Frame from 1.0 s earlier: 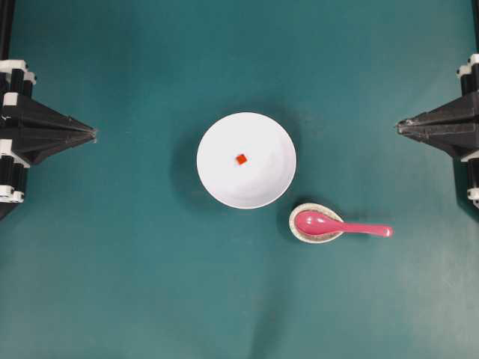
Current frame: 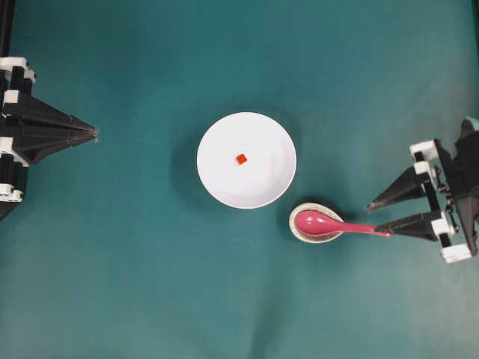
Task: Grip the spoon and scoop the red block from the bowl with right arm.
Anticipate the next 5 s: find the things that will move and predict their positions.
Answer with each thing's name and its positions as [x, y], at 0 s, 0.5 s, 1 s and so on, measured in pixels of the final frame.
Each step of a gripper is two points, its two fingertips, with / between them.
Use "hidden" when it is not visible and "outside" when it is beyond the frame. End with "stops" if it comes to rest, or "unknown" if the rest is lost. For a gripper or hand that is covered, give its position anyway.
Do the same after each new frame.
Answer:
pink spoon: [339, 225] [339, 225] [339, 225] [338, 224] [338, 225] [338, 224] [337, 227] [317, 195] [294, 154] [271, 115] [274, 145]
robot's right gripper: [382, 240]/[370, 197] [381, 250]/[376, 212] [372, 249]/[374, 212] [367, 244]/[371, 207] [367, 242]/[371, 205] [368, 243]/[370, 216] [368, 246]/[369, 221] [368, 233]/[368, 204] [345, 170]/[345, 139] [312, 128]/[317, 112] [294, 165]/[301, 145]

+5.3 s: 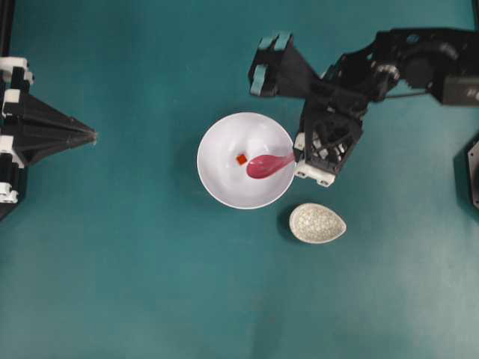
pink spoon: [275, 163] [271, 162] [267, 162] [261, 161] [252, 158] [248, 158] [247, 160] [248, 160] [261, 149] [262, 139] [257, 130]
small red block: [241, 159] [238, 161] [235, 163] [229, 164] [219, 162] [216, 162] [219, 162] [223, 161] [239, 147] [240, 136] [233, 126]
robot's left gripper: [98, 131]/[97, 138] [92, 131]/[91, 138] [89, 131]/[88, 138] stops
robot's right gripper: [297, 170]/[304, 146] [294, 161]/[301, 136] [288, 166]/[294, 141] [279, 171]/[285, 146] [271, 168]/[277, 144] [266, 169]/[271, 145] [265, 170]/[271, 146] [268, 172]/[275, 149] [289, 165]/[297, 143] [300, 157]/[307, 134] [291, 147]/[298, 121]

